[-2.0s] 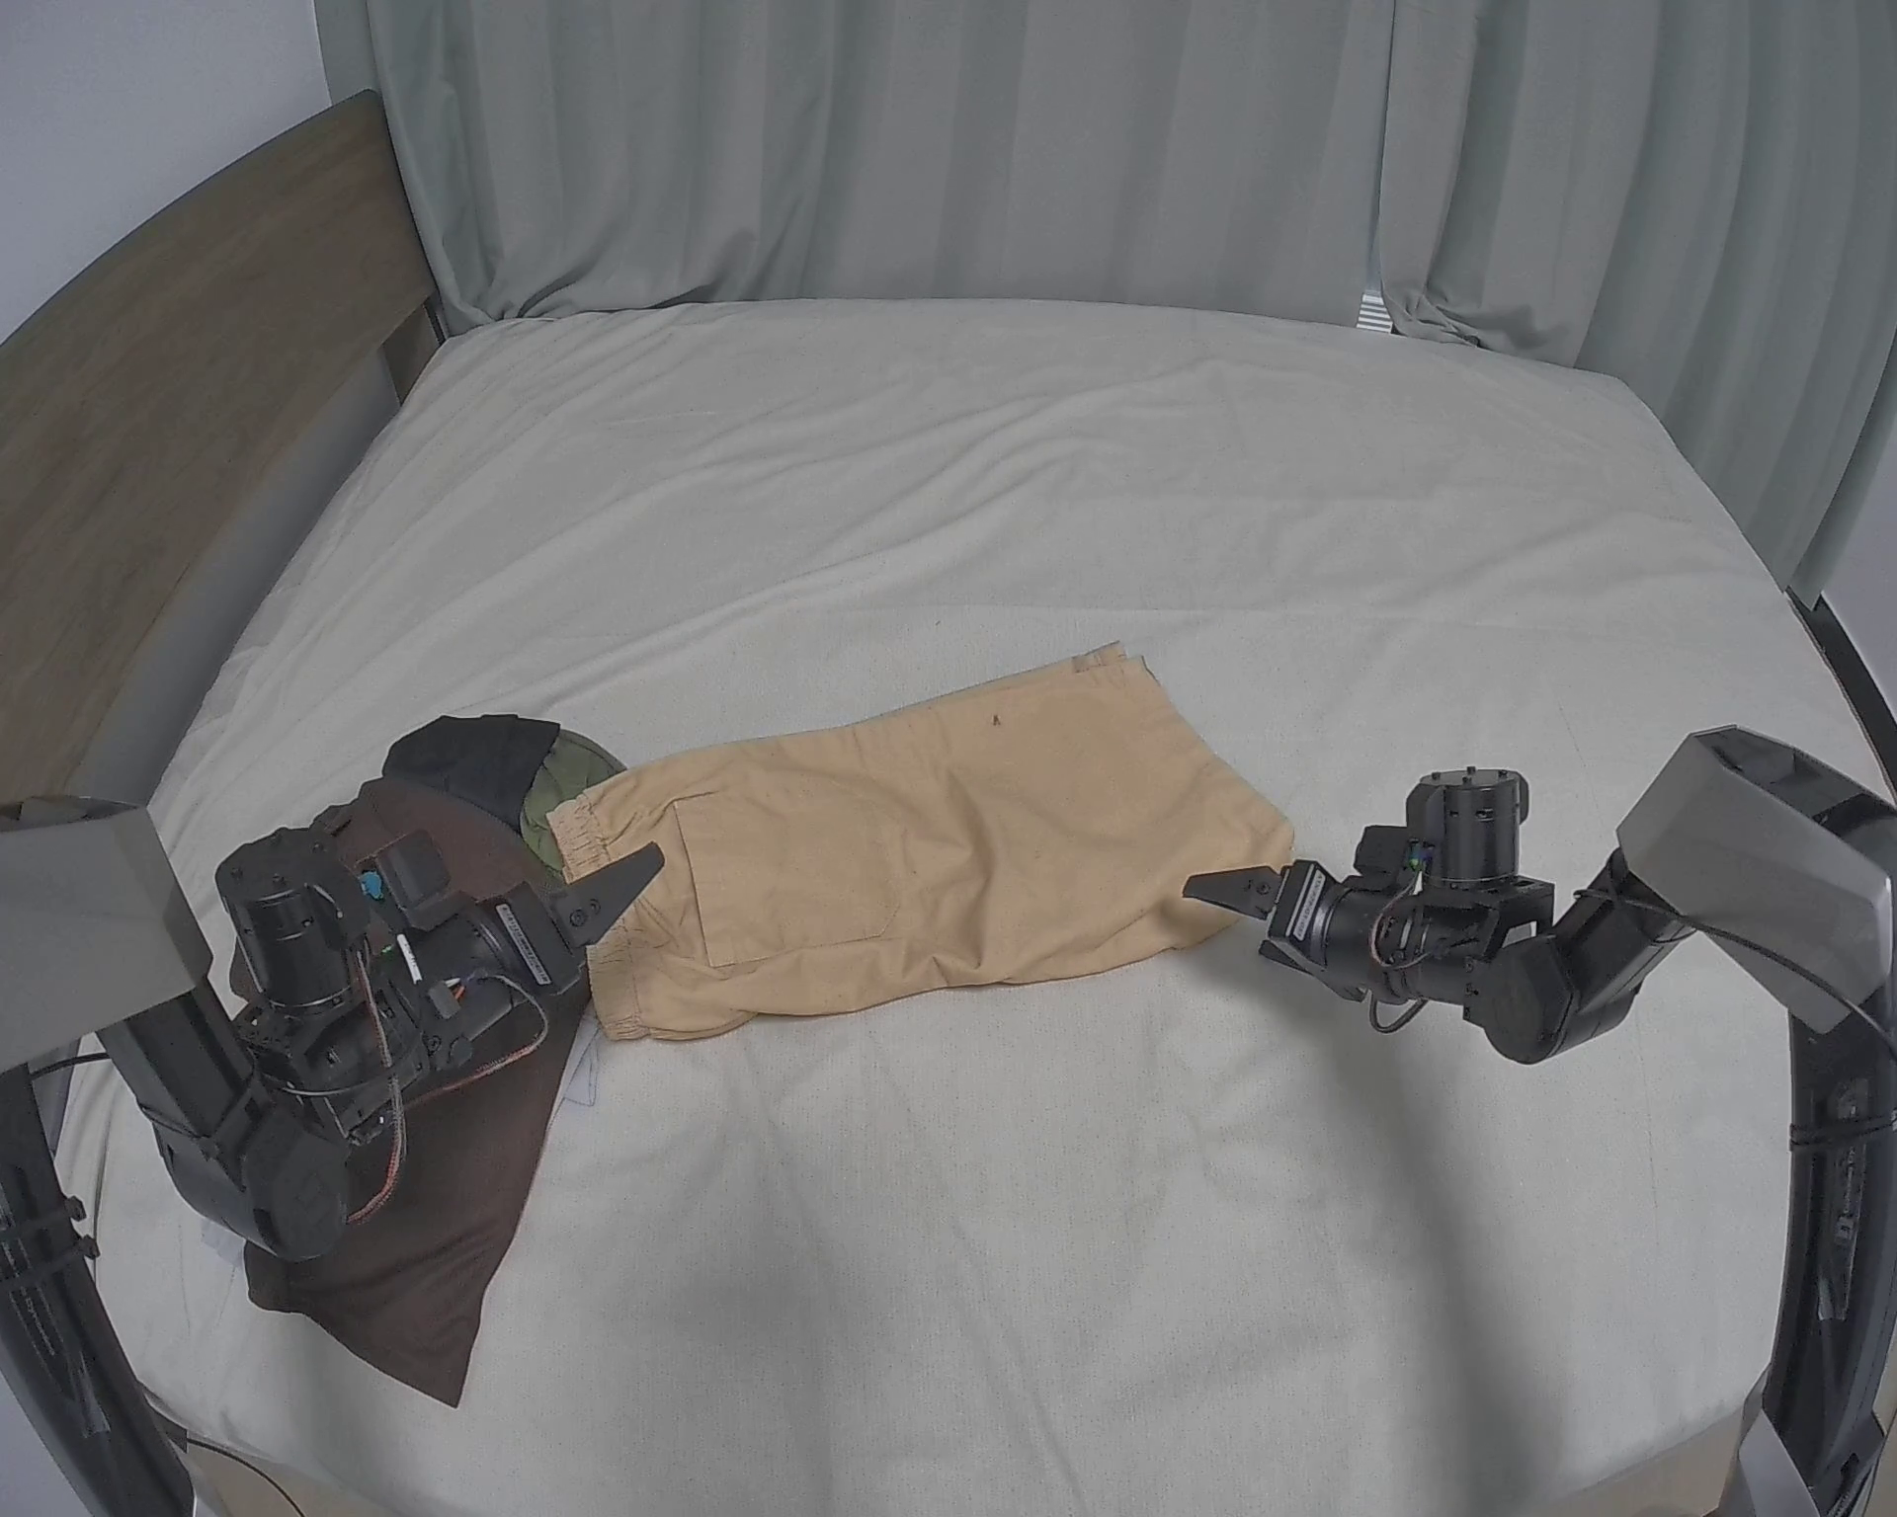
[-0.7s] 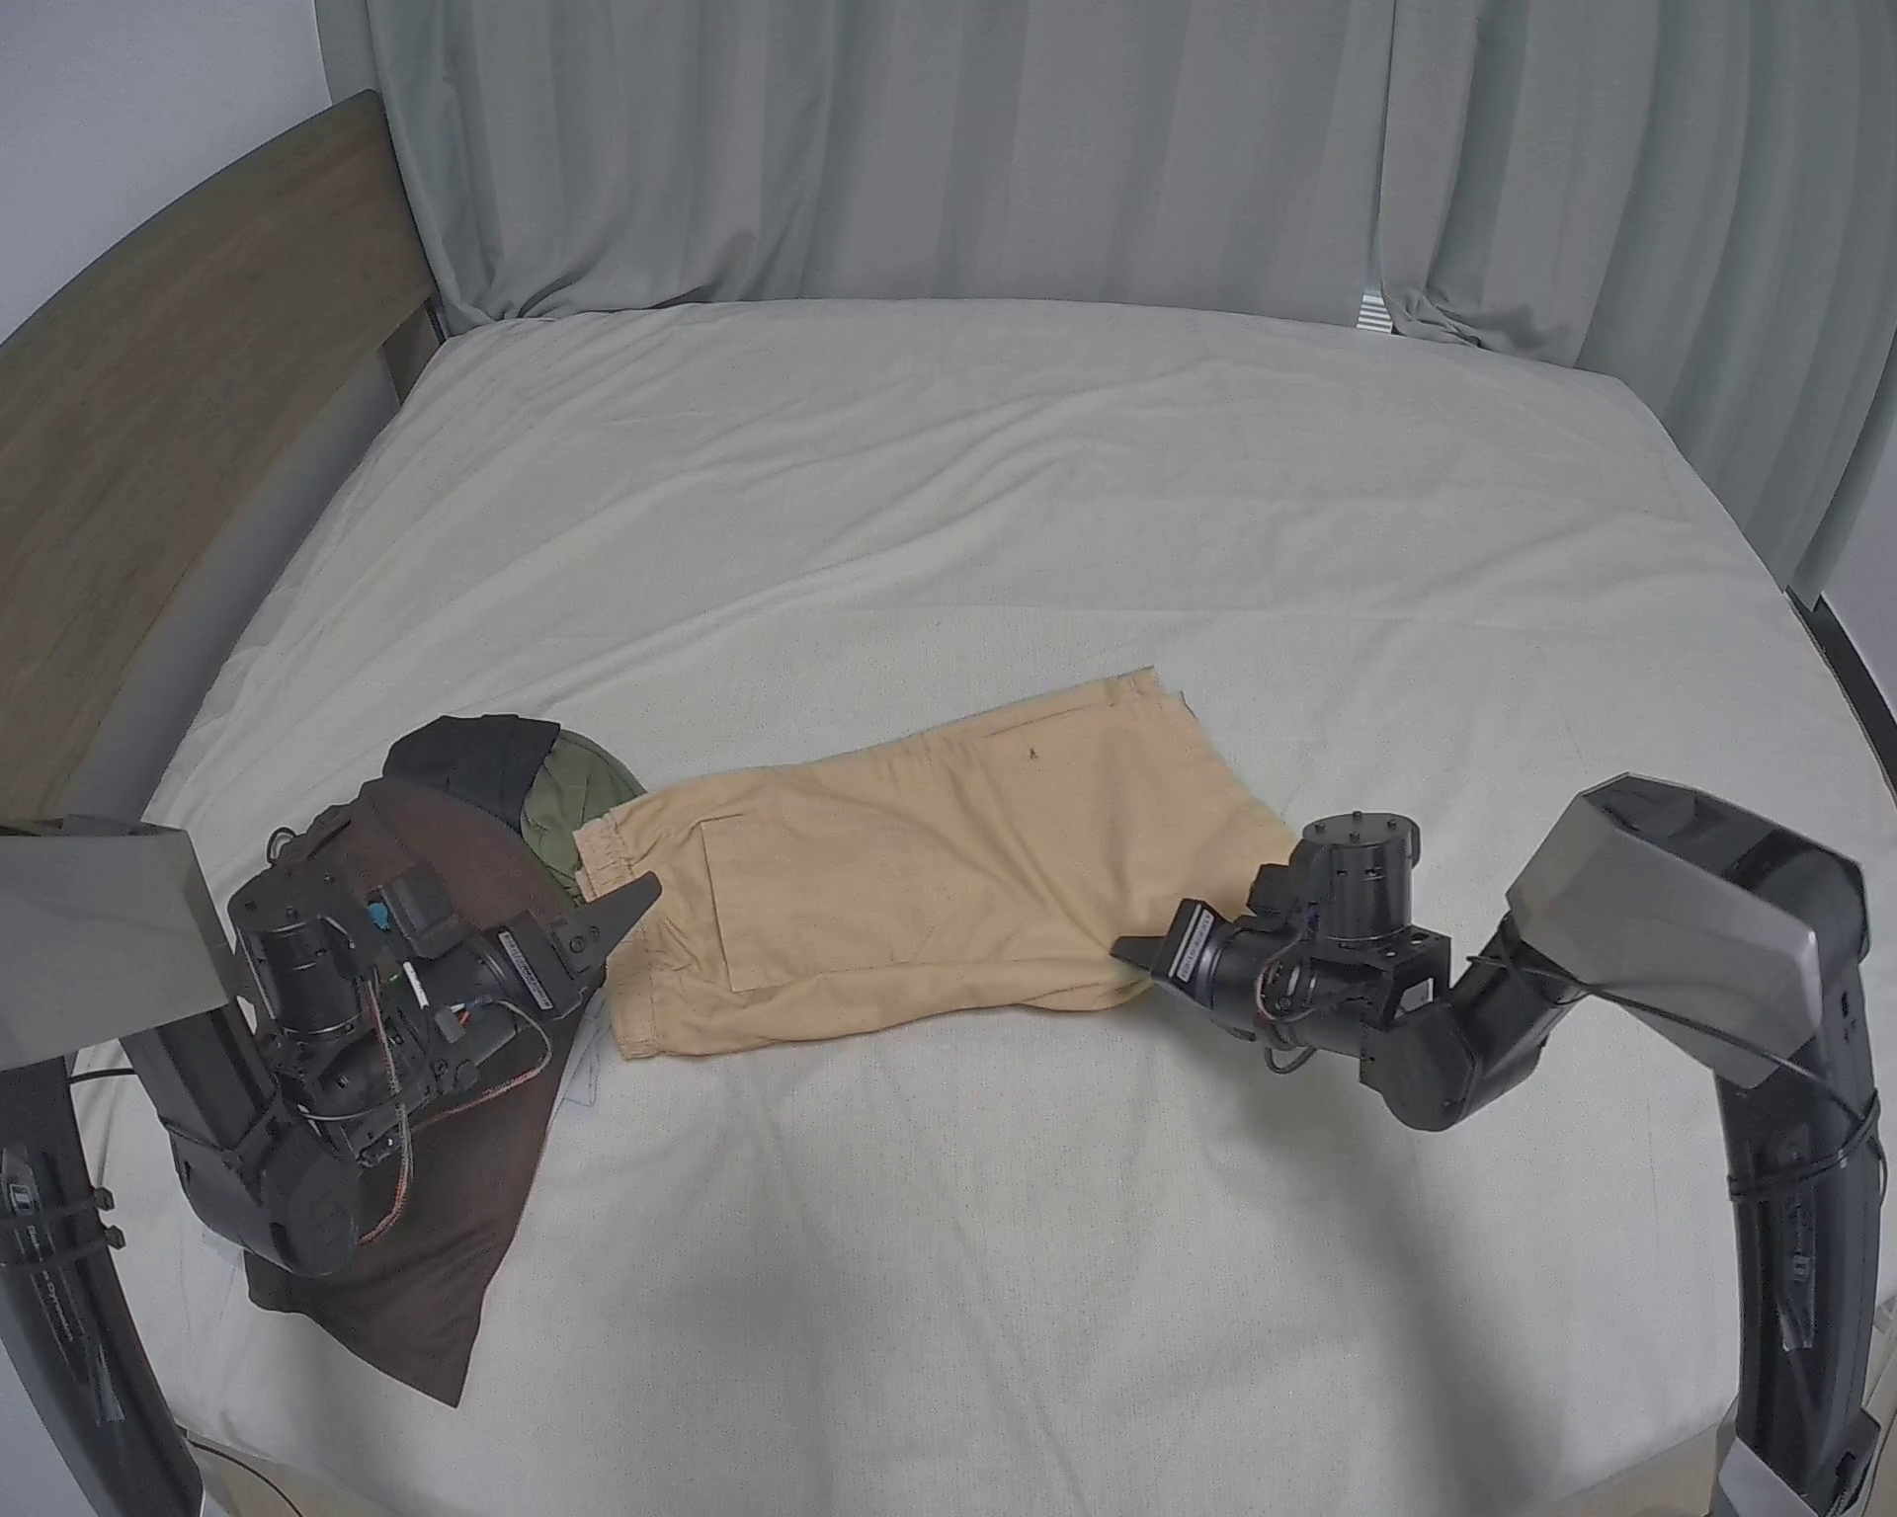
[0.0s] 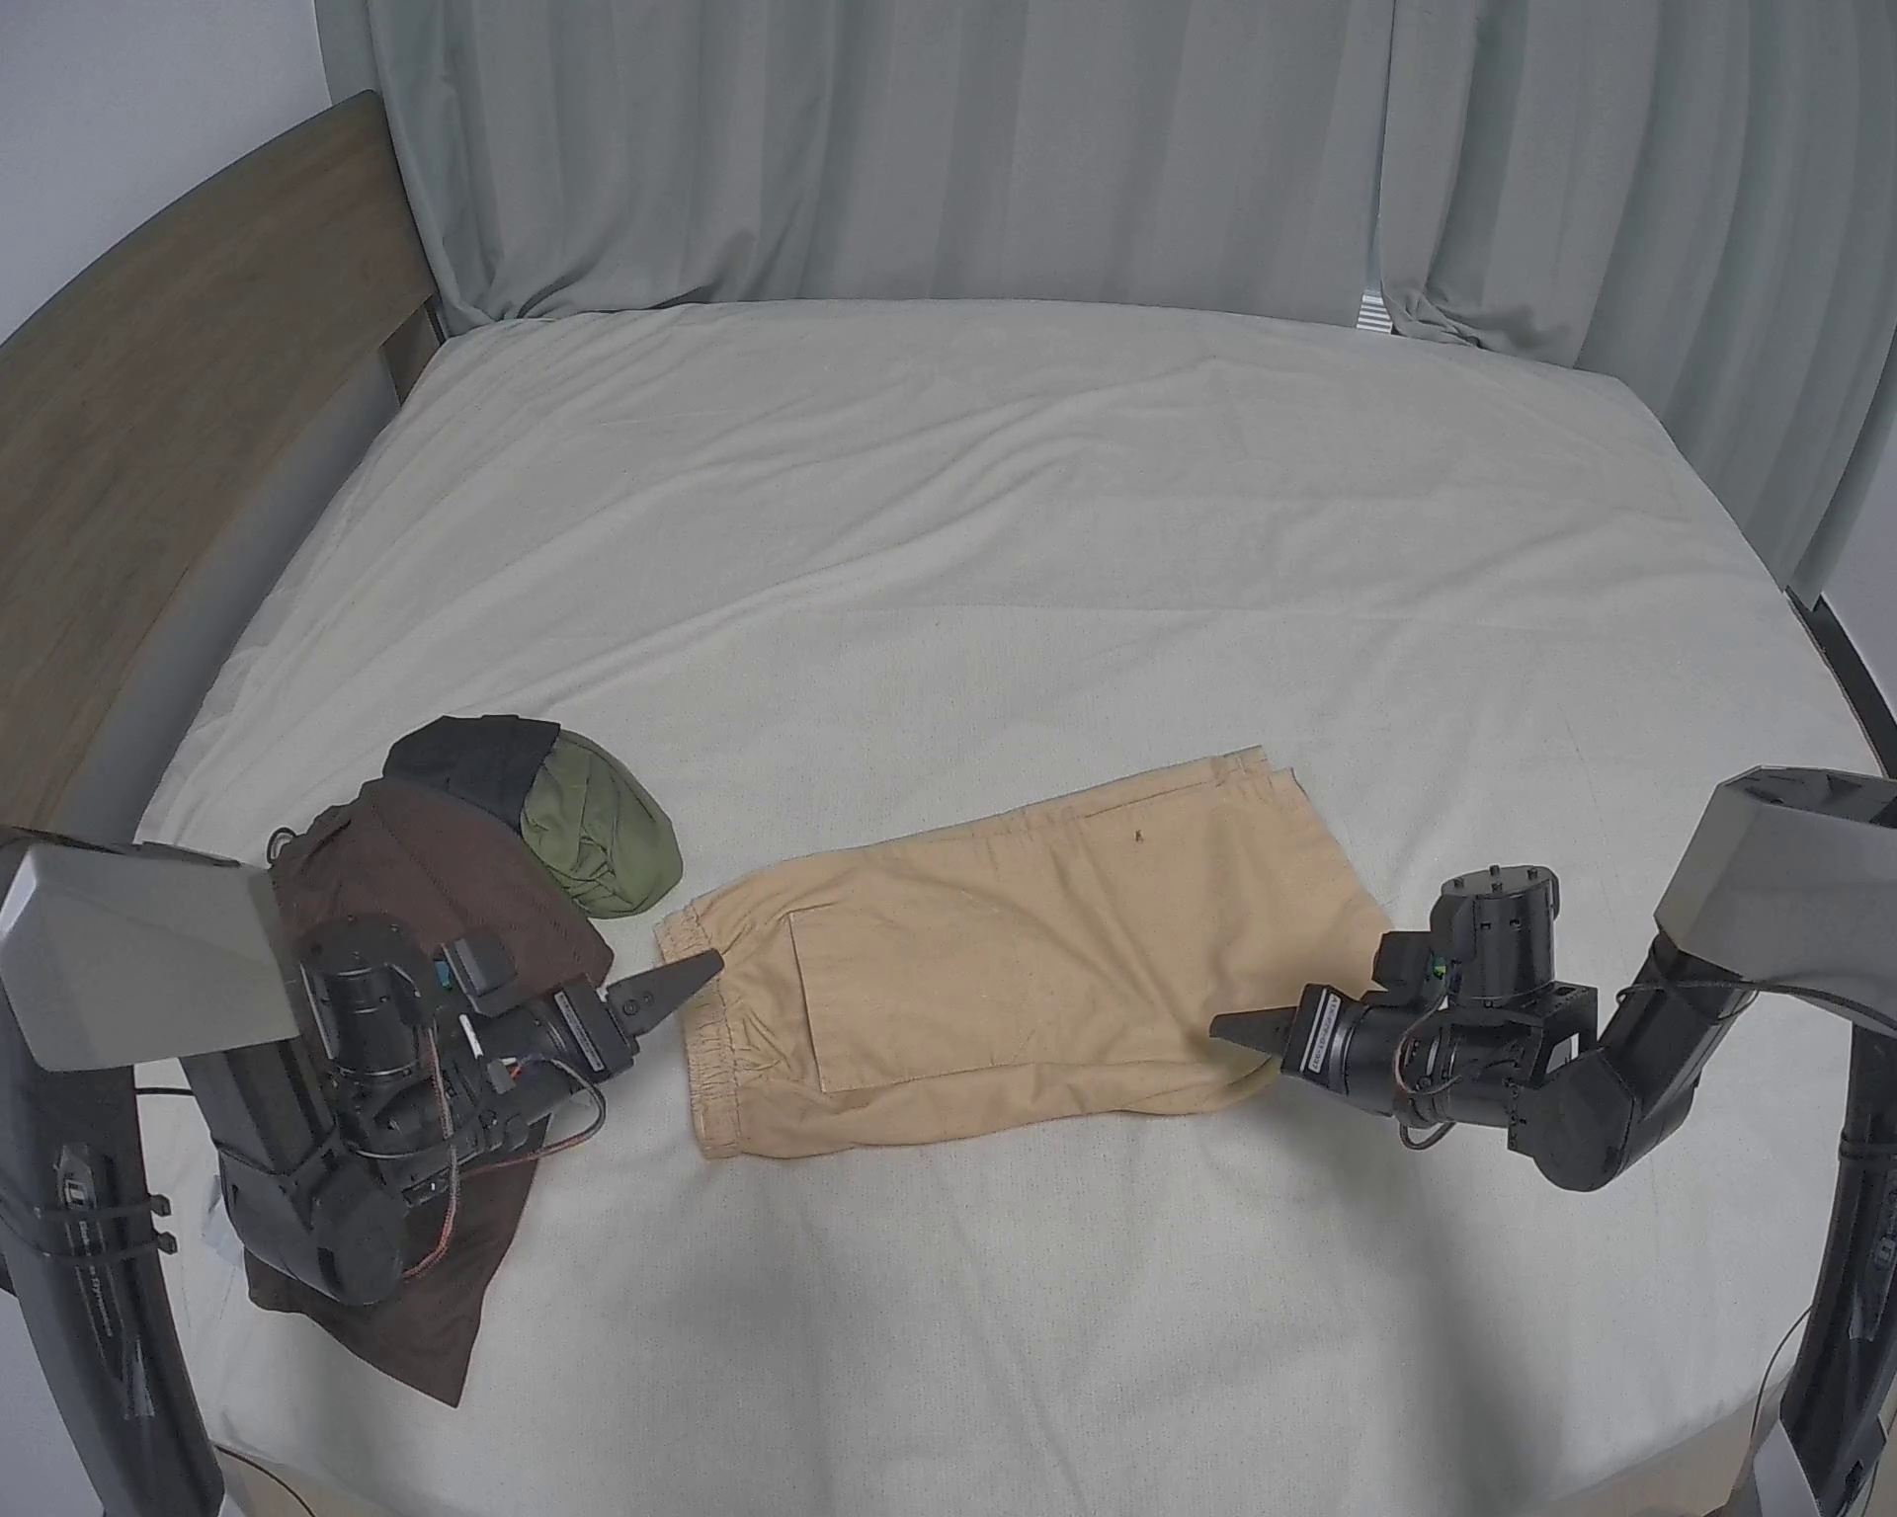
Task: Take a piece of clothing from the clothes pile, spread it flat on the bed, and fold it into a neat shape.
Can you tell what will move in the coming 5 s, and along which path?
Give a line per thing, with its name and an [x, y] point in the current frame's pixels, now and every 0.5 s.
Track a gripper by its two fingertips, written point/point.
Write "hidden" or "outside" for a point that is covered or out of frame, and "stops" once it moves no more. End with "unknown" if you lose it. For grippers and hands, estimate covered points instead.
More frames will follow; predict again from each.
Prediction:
tan shorts: [1043, 960] [1046, 963] [1046, 963] [1031, 969] [1030, 970] [1029, 972] [1072, 994] [1085, 1009] stops
robot's left gripper: [632, 992]/[712, 954] [676, 1064]/[759, 1035] [726, 1013]/[794, 983] [719, 991]/[730, 984] [584, 977]/[593, 967] [802, 830]/[814, 819] [1059, 862]/[1073, 852] [1054, 957]/[1151, 900] [881, 939]/[991, 891] [589, 924]/[696, 900] [484, 890]/[577, 862]
robot's right gripper: [1223, 1019]/[1266, 1039] [1231, 1053]/[1325, 1080] [1288, 966]/[1374, 995] [1299, 947]/[1382, 978] [1279, 935]/[1360, 964] [1297, 925]/[1374, 961] [1369, 874]/[1433, 924] [1368, 882]/[1433, 931] [1307, 982]/[1381, 1025] [1248, 1032]/[1322, 1082] [1138, 1006]/[1211, 1060]

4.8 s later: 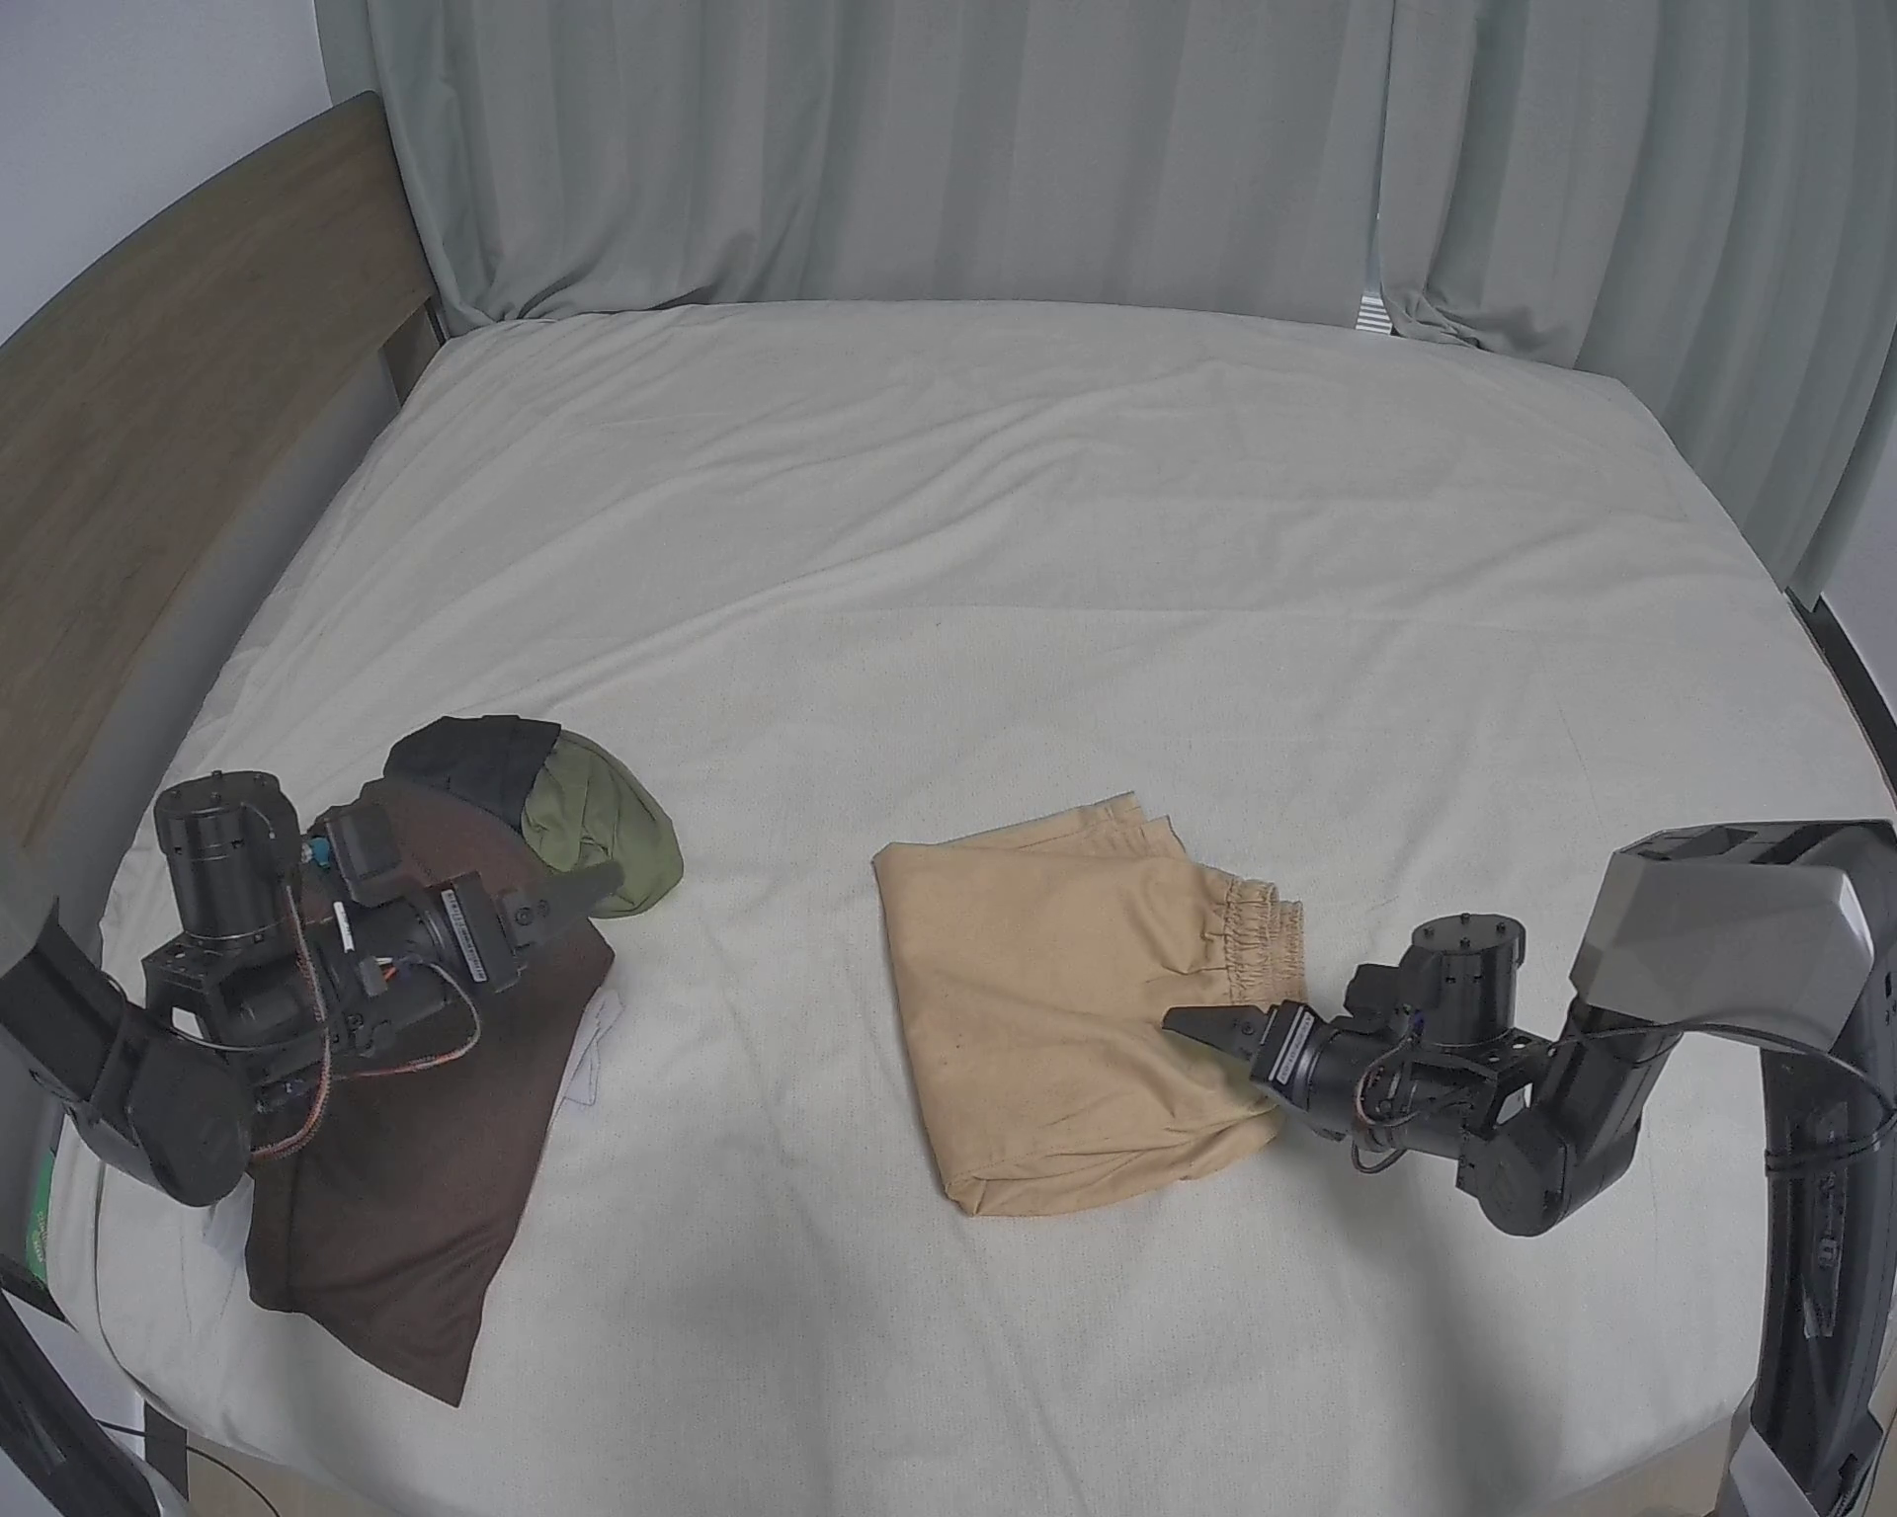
tan shorts: [1085, 1010] [1070, 1007] [1052, 987] [1049, 862] [1046, 738] [1038, 769] [1037, 799] [1064, 827] stops
robot's left gripper: [520, 897]/[618, 870] [462, 892]/[552, 864] [465, 918]/[555, 894] [466, 927]/[556, 904] [469, 934]/[559, 914] [475, 946]/[565, 927] [479, 957]/[570, 941] [504, 951]/[597, 942] [601, 926]/[694, 948] [683, 998]/[765, 1126] [414, 1044]/[456, 1216]
robot's right gripper: [1177, 1012]/[1250, 1068] [1160, 1031]/[1177, 1044] [1132, 946]/[1149, 962] [1111, 796]/[1123, 815] [1101, 611]/[1109, 634] [1071, 566]/[1081, 587] [1100, 734]/[1111, 750] [1135, 783]/[1182, 838] [1245, 828]/[1303, 879] [1541, 780]/[1591, 777] [1797, 1003]/[1822, 925]

